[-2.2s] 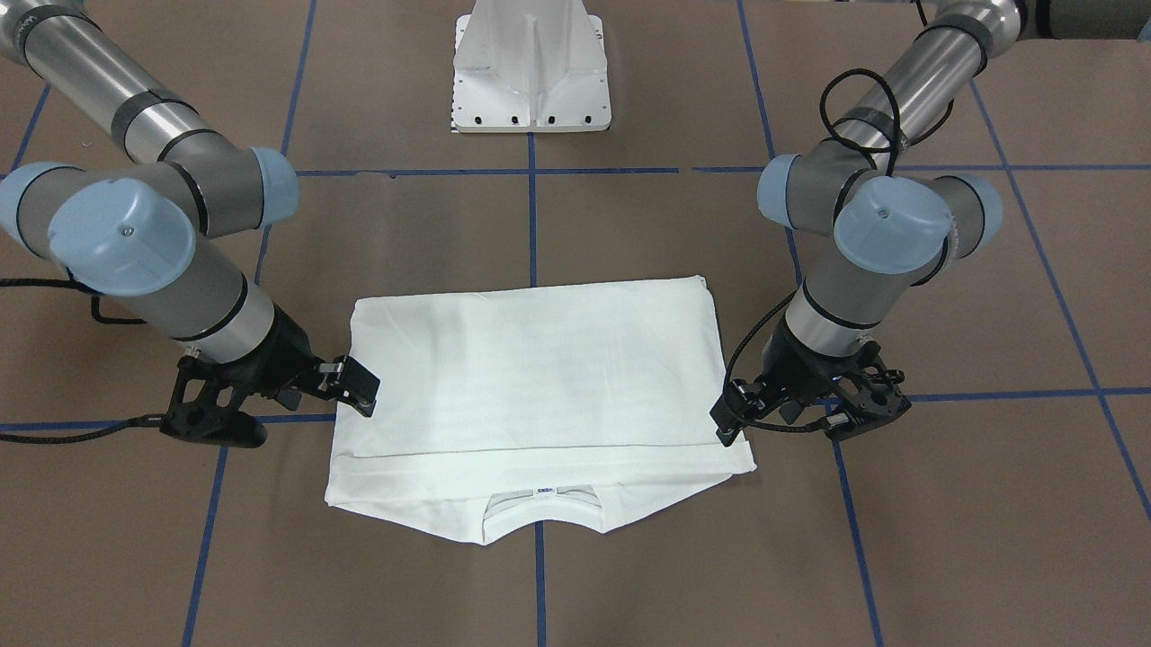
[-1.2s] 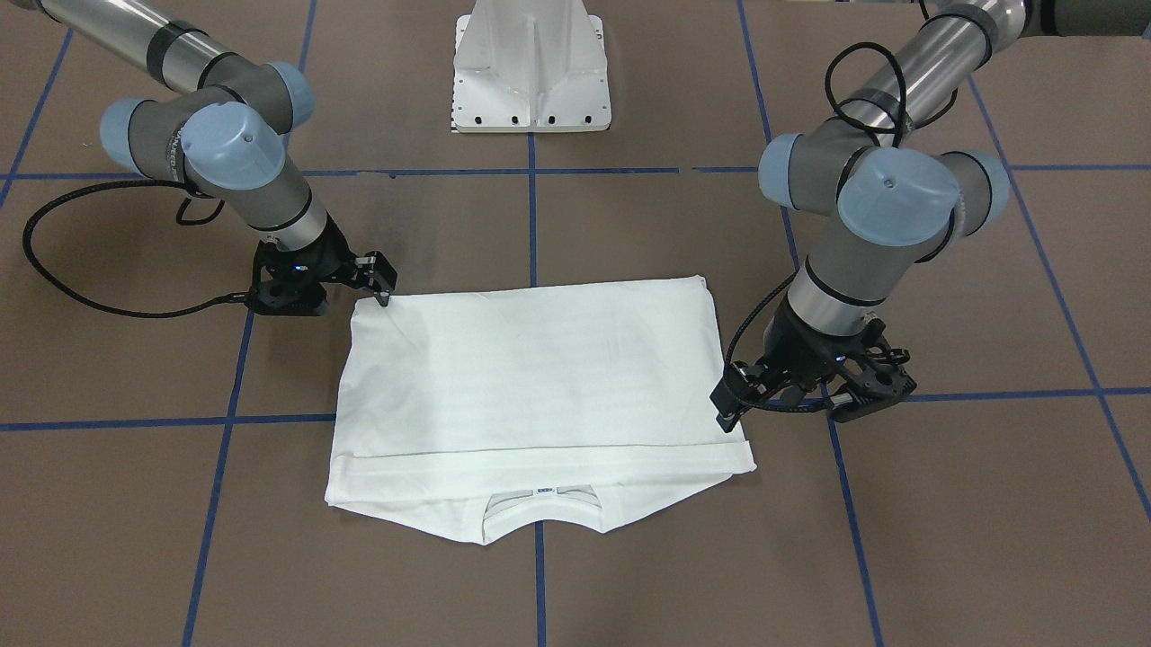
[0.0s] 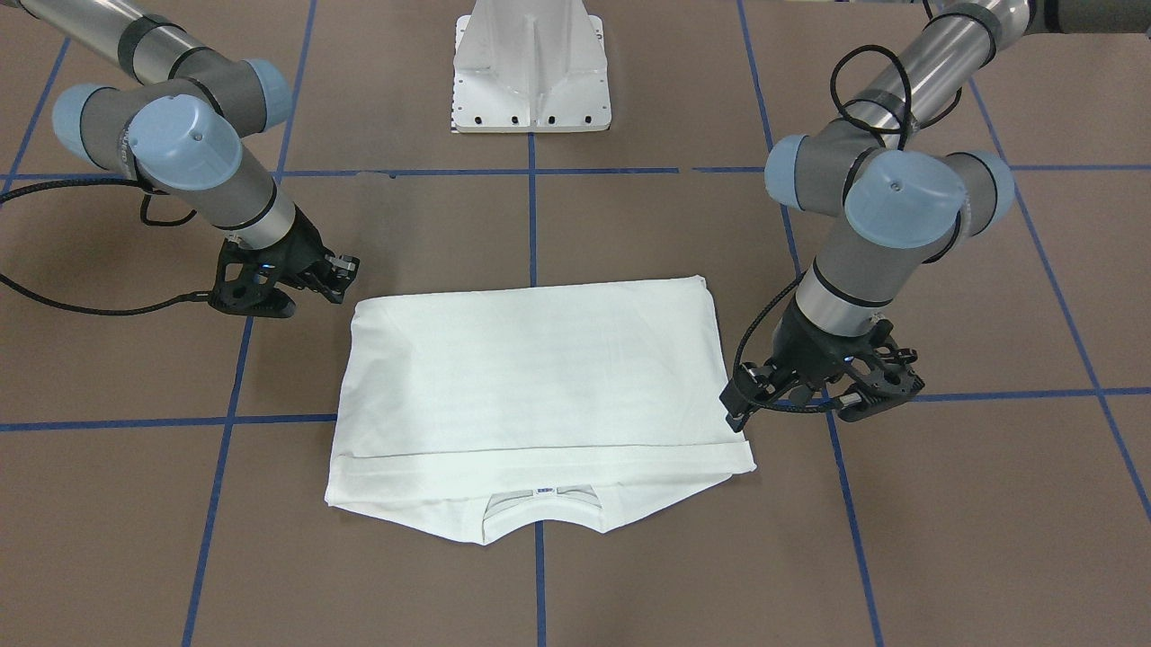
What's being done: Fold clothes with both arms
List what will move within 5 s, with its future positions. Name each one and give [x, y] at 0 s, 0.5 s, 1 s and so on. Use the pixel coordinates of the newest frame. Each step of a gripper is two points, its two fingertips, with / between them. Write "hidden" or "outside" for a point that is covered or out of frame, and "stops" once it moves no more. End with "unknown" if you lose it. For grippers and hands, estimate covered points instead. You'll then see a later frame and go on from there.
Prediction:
white T-shirt: [536, 401] [536, 401] [536, 401] [536, 401] [536, 401] [470, 369] [402, 306] [377, 257] [371, 233] [366, 210] [363, 198]
robot's left gripper: [792, 407]/[734, 427] [796, 406]/[737, 425] [794, 405]/[736, 424] [797, 405]/[738, 424] [798, 406]/[741, 425] [797, 405]/[739, 424] [794, 403]/[735, 421] [784, 393]/[724, 409] [776, 382]/[716, 396] [698, 320]/[638, 327] [579, 190]/[527, 199]
robot's right gripper: [339, 299]/[339, 299] [375, 293]/[337, 293] [391, 316]/[331, 313] [388, 321]/[349, 318] [371, 318]/[368, 317] [320, 285]/[319, 285] [269, 192]/[267, 192] [305, 78]/[304, 78] [330, 36]/[320, 36] [358, 62]/[306, 59] [359, 116]/[304, 114]

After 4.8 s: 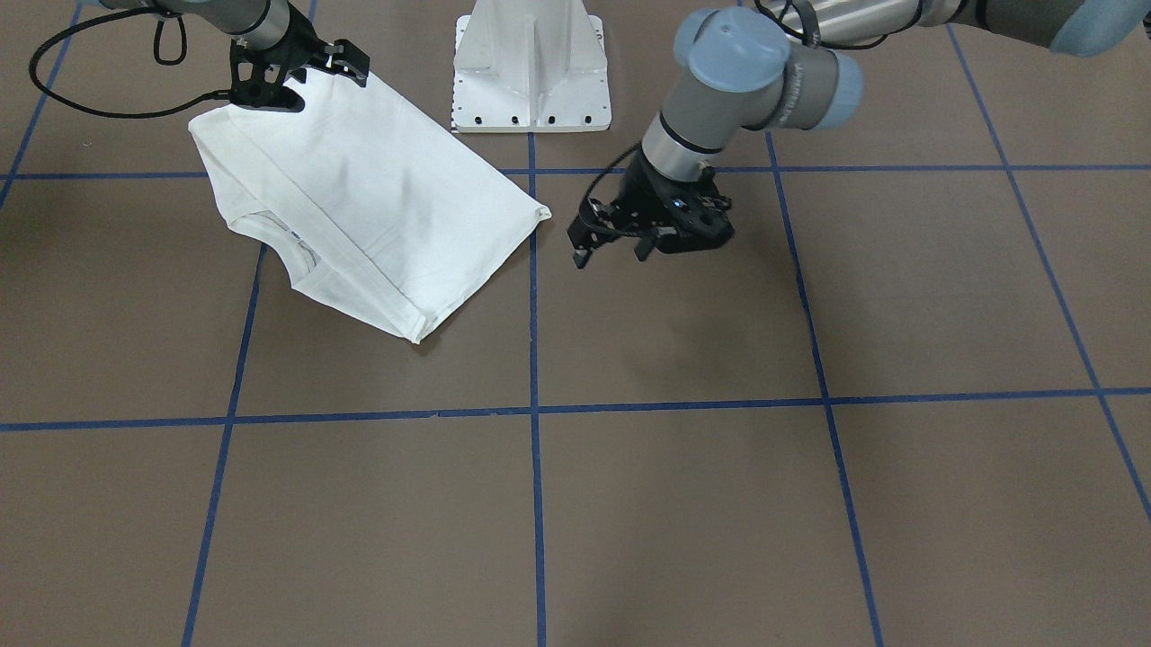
white T-shirt: [363, 198] [363, 198] [363, 198] [363, 198] [384, 211] [407, 228] [451, 278] [489, 329] [505, 377] [505, 384] [505, 390]
robot's left gripper: [620, 242]/[565, 248] [560, 178]/[511, 188] [542, 190]/[497, 202] [540, 211]/[510, 219] [527, 222]/[525, 223] [557, 266]/[555, 267] [615, 349]/[613, 350] [624, 443]/[622, 444] [619, 507]/[617, 508] [608, 527]/[605, 527] [630, 538]/[597, 543]
robot's right gripper: [364, 94]/[309, 91] [351, 128]/[295, 126] [346, 132]/[290, 130] [345, 131]/[290, 129] [344, 132]/[289, 130] [341, 144]/[285, 141] [351, 154]/[295, 151] [353, 159]/[298, 156] [354, 165]/[298, 162] [358, 168]/[302, 166] [361, 180]/[303, 181]

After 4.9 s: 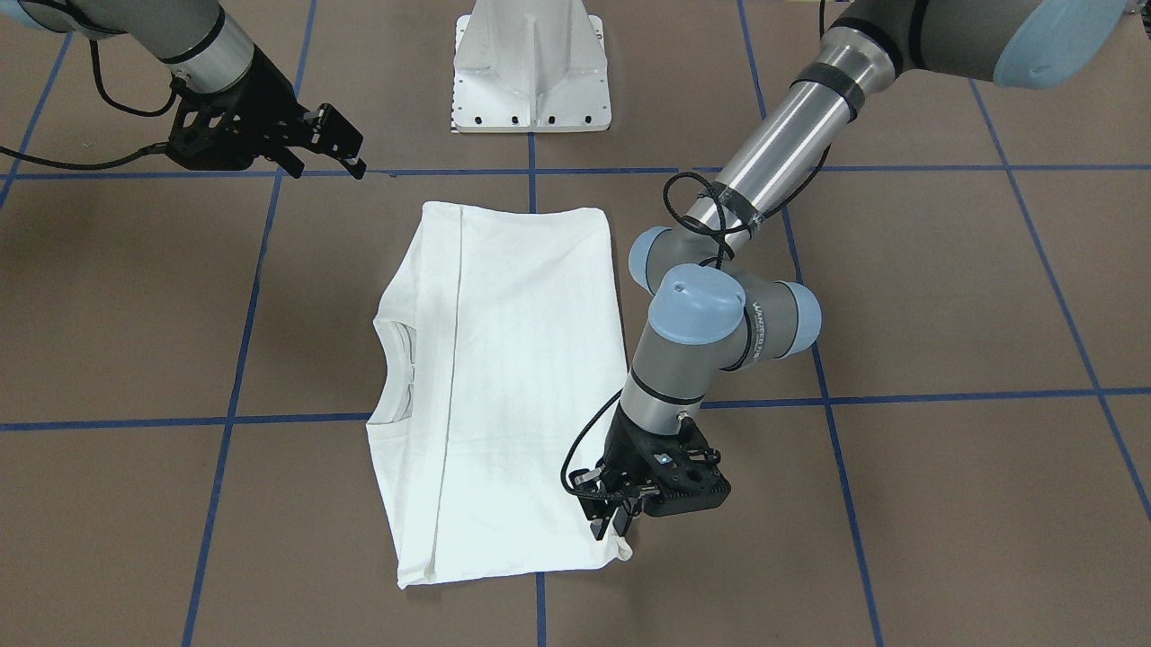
robot's left gripper: [620, 535]/[596, 538] [690, 497]/[625, 503] [729, 381]/[663, 383] [715, 336]/[649, 335] [710, 334]/[645, 331] [702, 329]/[638, 327] [696, 327]/[632, 325] [688, 324]/[624, 322] [678, 319]/[615, 316] stops
robot's right gripper: [362, 177]/[304, 178] [374, 194]/[311, 198] [445, 216]/[379, 214] [470, 225]/[408, 226] [471, 225]/[411, 228] [465, 226]/[407, 229] [455, 224]/[398, 228] [436, 233]/[377, 237] [391, 231]/[330, 235] [391, 230]/[327, 235] [430, 267]/[365, 276]

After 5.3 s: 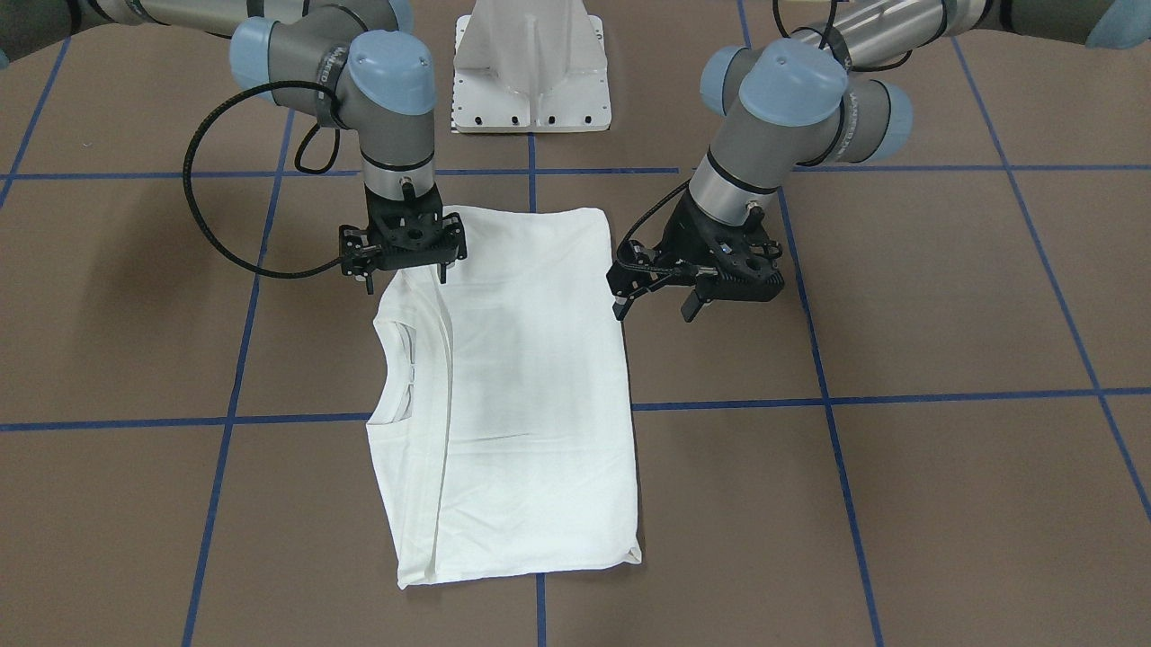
robot's left gripper: [683, 320]/[620, 317] [684, 321]/[621, 318] [683, 321]/[620, 318] [681, 321]/[618, 318] [680, 321]/[617, 318] [677, 316]/[613, 312] [652, 255]/[593, 250] [611, 203]/[558, 206] [613, 214]/[565, 222] [609, 220]/[569, 230] [602, 225]/[576, 232]
robot's right gripper: [447, 298]/[382, 308] [459, 331]/[397, 343] [441, 333]/[379, 345] [429, 333]/[366, 345] [395, 338]/[330, 349] [360, 330]/[292, 344] [378, 293]/[309, 309] [387, 247]/[318, 261] [392, 237]/[323, 251] stops

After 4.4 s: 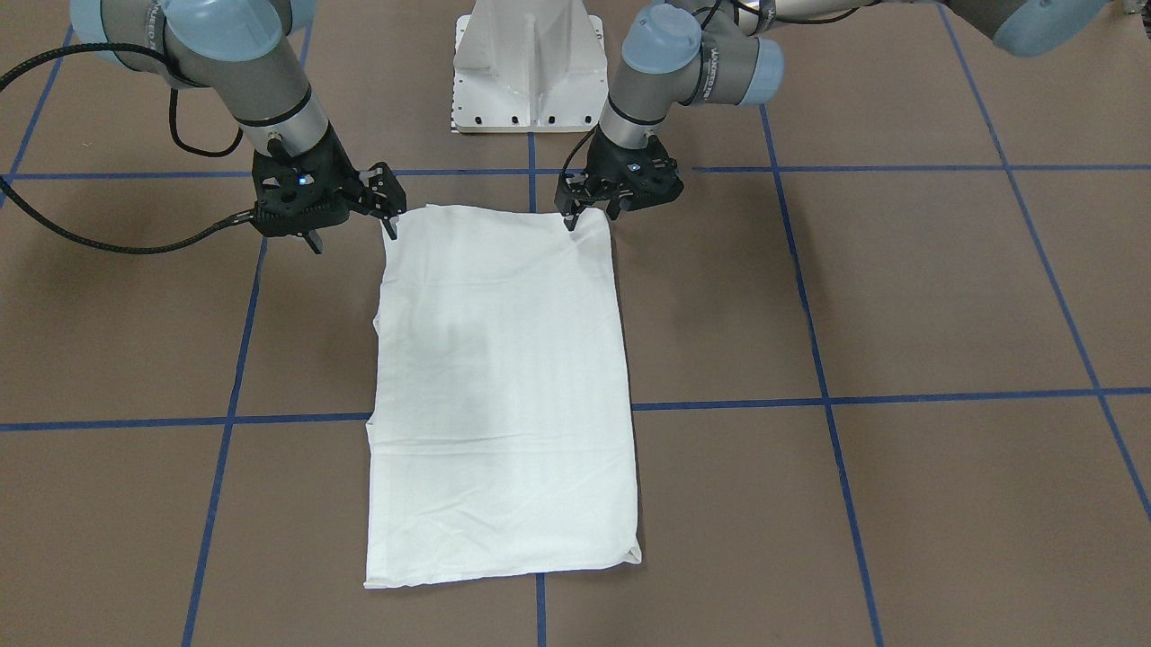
robot's left gripper: [611, 218]/[567, 227] [607, 223]/[572, 232] [594, 228]/[582, 231] [584, 223]/[581, 224] stops
robot's right gripper: [392, 237]/[324, 250] [392, 238]/[324, 251] [393, 237]/[325, 250] [421, 225]/[357, 229] [444, 223]/[391, 207] [447, 228]/[401, 204] [442, 231]/[397, 203] [445, 225]/[400, 198] [443, 228]/[398, 201] [449, 232]/[404, 204] [448, 233]/[407, 207]

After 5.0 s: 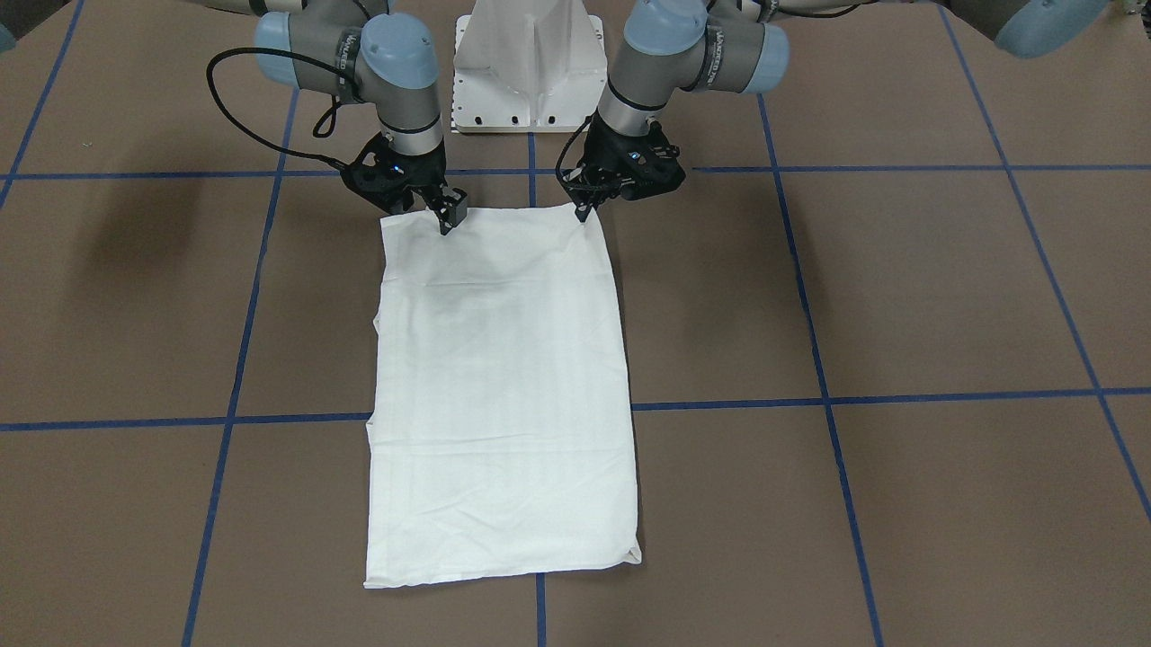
white T-shirt: [502, 390] [500, 387] [498, 385] [500, 373] [515, 338] [526, 312] [532, 301] [538, 289] [543, 294] [545, 318] [545, 330]
robot's left gripper: [583, 219]/[580, 220] [584, 220]/[580, 220] [584, 220]/[580, 220] [583, 218]/[580, 219] [577, 181]/[574, 182] [577, 111]/[573, 112] [589, 88]/[586, 88] [614, 130]/[610, 131] [642, 192]/[639, 193] [634, 261]/[630, 262] [643, 316]/[639, 318]
robot's right gripper: [447, 233]/[407, 208] [441, 231]/[416, 215] [436, 227]/[425, 220] [438, 220]/[435, 219] [444, 197]/[442, 196] [455, 136]/[452, 135] [450, 114]/[447, 112] [452, 155]/[449, 154] [462, 215]/[458, 214] [464, 267]/[461, 266] [463, 299]/[459, 298]

